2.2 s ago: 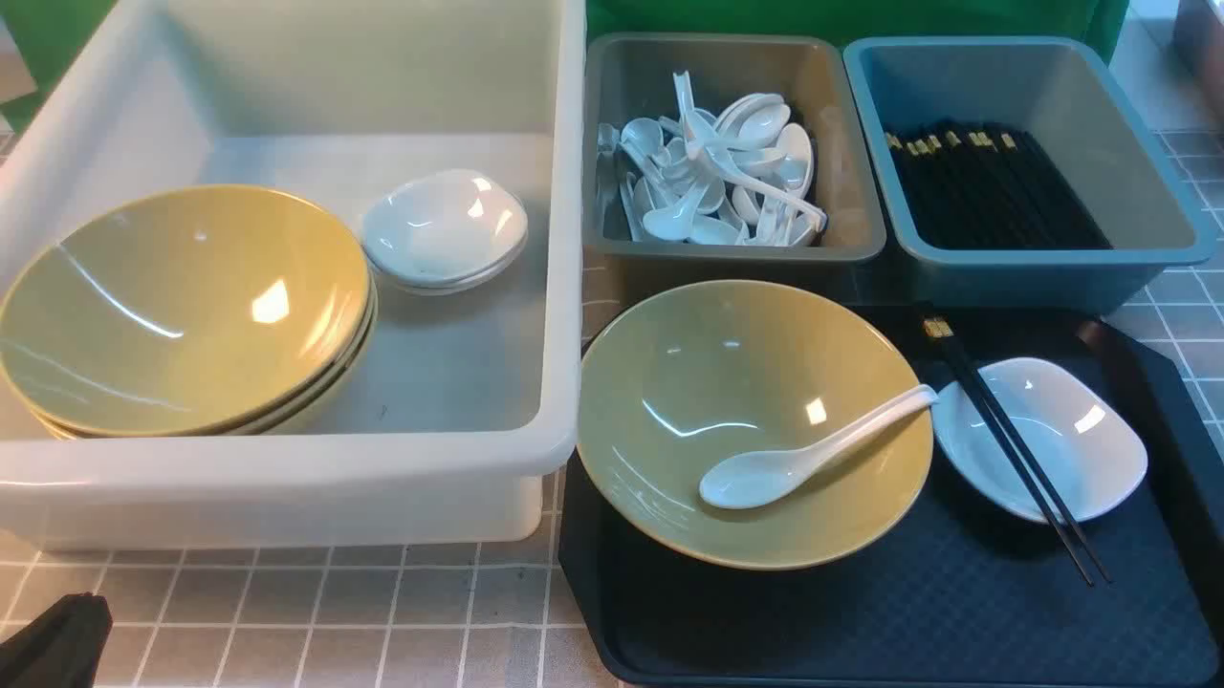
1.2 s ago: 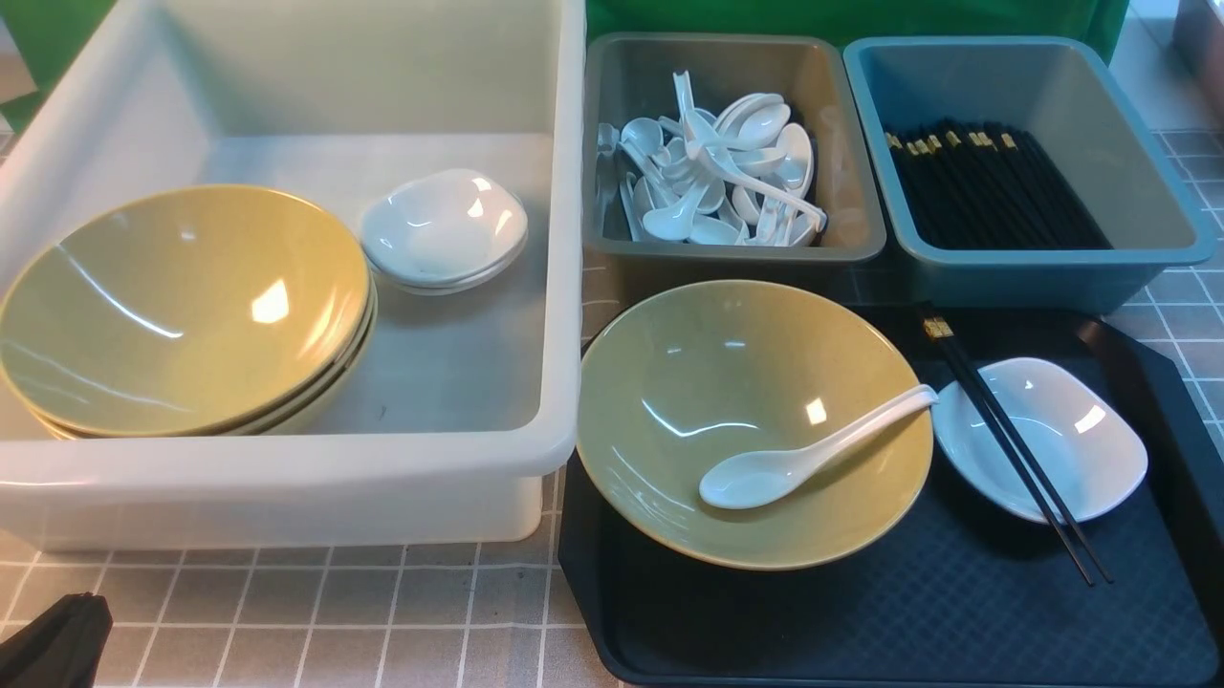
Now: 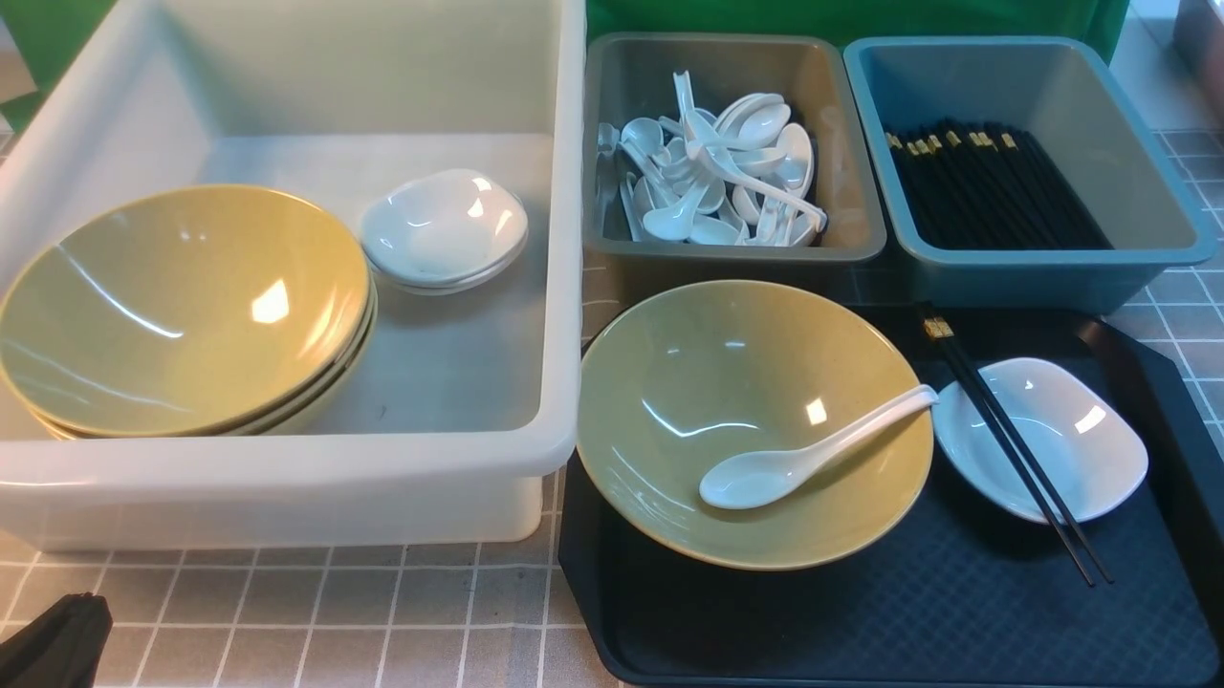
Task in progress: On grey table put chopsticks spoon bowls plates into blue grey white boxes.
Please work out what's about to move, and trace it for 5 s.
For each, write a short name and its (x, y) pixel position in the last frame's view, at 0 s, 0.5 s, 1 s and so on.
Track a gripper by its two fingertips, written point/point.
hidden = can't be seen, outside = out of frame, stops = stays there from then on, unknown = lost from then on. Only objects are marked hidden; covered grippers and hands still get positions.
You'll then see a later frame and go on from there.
pair of black chopsticks: (1014, 445) (1014, 445) (1014, 445) (1014, 445) (1014, 445) (1014, 445) (1014, 445) (1014, 445) (1049, 419) (1053, 238) (1024, 163)
robot's left gripper: (90, 622)/(91, 622) (175, 601)/(175, 601) (218, 600)/(219, 600) (137, 486)/(138, 486) (191, 487)/(191, 487) (524, 498)/(524, 499) (541, 530)/(542, 531) (553, 511)/(553, 512) (558, 510)/(559, 510) (678, 369)/(678, 369) (816, 157)/(817, 158)
robot's right gripper: outside outside outside outside outside (1080, 366)/(1098, 359) (938, 388)/(1001, 370) (956, 401)/(1006, 388) (990, 405)/(1003, 401) (1015, 175)/(1030, 171) (977, 7)/(991, 6)

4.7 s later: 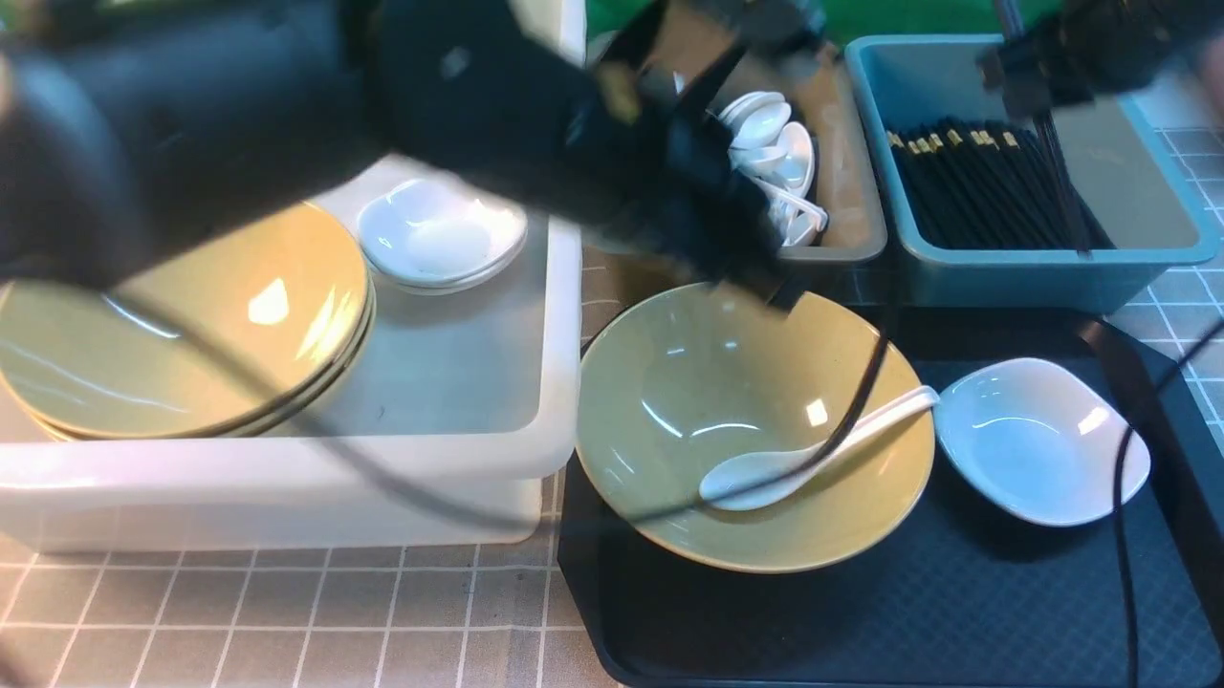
pair of black chopsticks: (1044, 126) (1010, 187) (1008, 193) (1008, 193) hidden hidden (1008, 193) stops
white soup spoon: (807, 455) (807, 455) (807, 455) (807, 455) (807, 455) (811, 442) (783, 211) (767, 81) (775, 111) (780, 136) (780, 136)
robot's left gripper: (762, 244)/(762, 245) (810, 169)/(811, 169) (629, 328)/(629, 328) (454, 512)/(454, 512) (443, 628)/(443, 629) (446, 630)/(447, 631) (456, 454)/(456, 455) (580, 267)/(580, 268) (596, 204)/(596, 205) (697, 249)/(735, 284) (645, 295)/(686, 345)
robot's right gripper: (999, 55)/(1015, 52) (943, 64)/(983, 63) (918, 21)/outside (864, 262)/(897, 207) (788, 460)/(775, 401) (782, 463)/(776, 432) (734, 245)/(742, 217) (705, 8)/outside outside (1028, 29)/(1030, 28) (1164, 251)/(1166, 250)

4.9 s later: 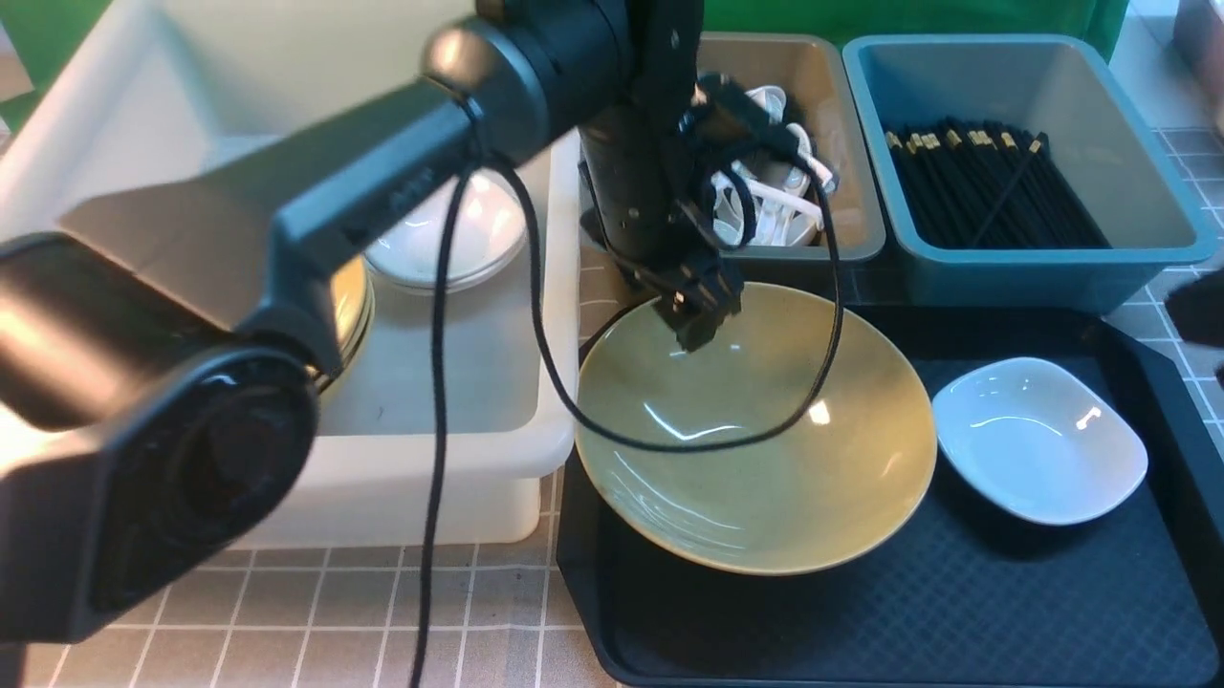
large yellow bowl: (757, 428) (793, 444) (789, 350) (437, 251) (202, 247) (187, 276) (176, 300) stops
small white dish: (1040, 440) (1040, 440) (1040, 440) (1040, 440) (1040, 440) (1040, 440) (1040, 440) (1040, 440) (1040, 440) (1040, 440) (992, 373)
robot's left gripper: (650, 286)/(692, 336) (664, 319)/(689, 347) (725, 283)/(727, 284) (358, 91)/(362, 92) outside outside/(9, 269) outside (647, 293)/(658, 306) (934, 387)/(969, 420) (930, 425)/(991, 463) (971, 400)/(974, 402)
robot's right gripper: (1160, 230)/(1162, 229) (1161, 253)/(1164, 251) (1106, 254)/(1108, 252) (737, 138)/(739, 135) (660, 150)/(663, 145) (683, 173)/(686, 167) (713, 146)/(716, 139) (1099, 209)/(1105, 205) outside outside outside

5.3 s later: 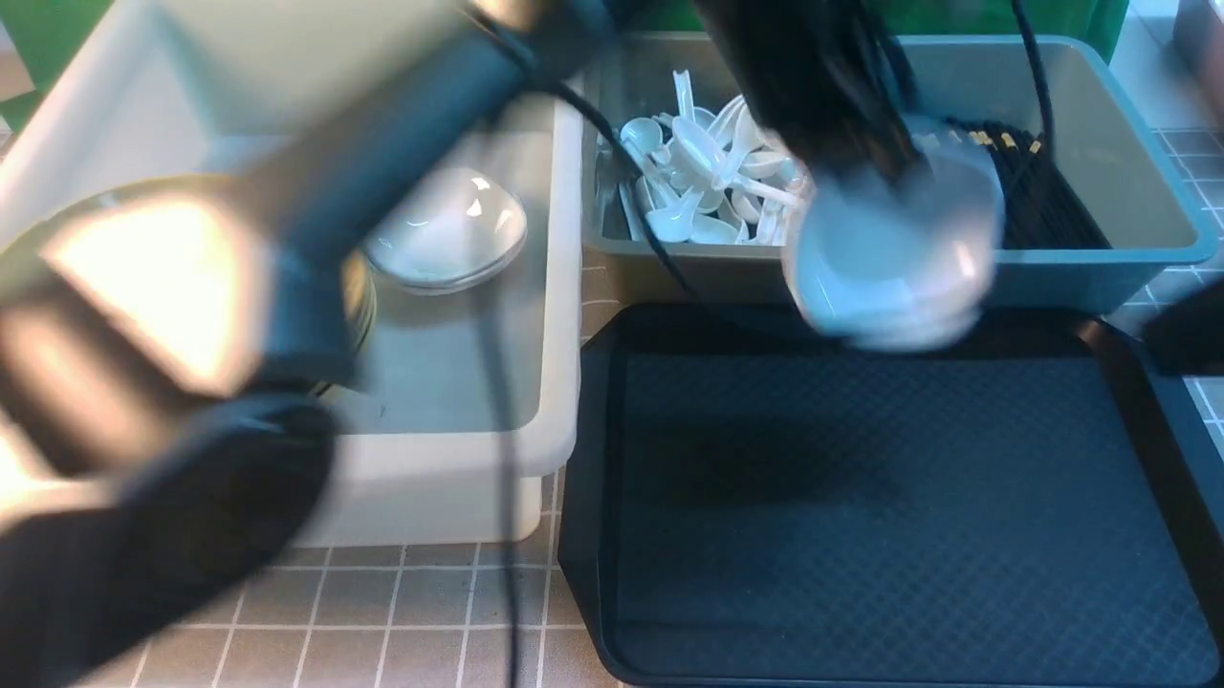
small white dish: (893, 239) (467, 74) (436, 193) (435, 207) (455, 224) stops
robot's left gripper: (852, 183)/(854, 185) (365, 20)/(368, 20) (382, 166)/(383, 166) (378, 164)/(407, 174) outside outside (3, 453)/(4, 453) outside outside stops
robot's right gripper: (1154, 262)/(1161, 255) (647, 174)/(652, 165) (604, 153)/(610, 144) (603, 169)/(609, 160) (644, 174)/(651, 162) (811, 76)/(822, 61) (1091, 293)/(1102, 274) (1208, 326)/(1222, 302) (1202, 334)/(1218, 306) outside outside

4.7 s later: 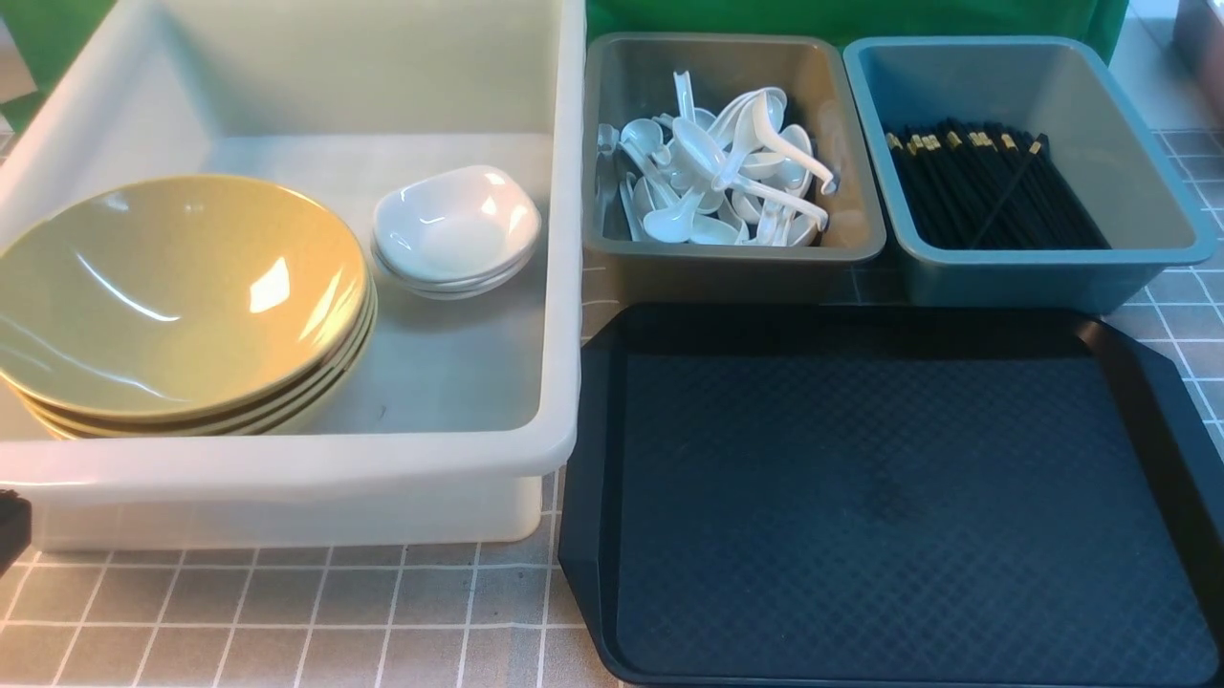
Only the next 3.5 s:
robot's left gripper: (1, 522)/(2, 522) (4, 523)/(5, 524) (8, 525)/(9, 525) (22, 527)/(23, 527) (8, 560)/(9, 560) (66, 623)/(66, 623) (65, 623)/(65, 623) (83, 623)/(83, 623)

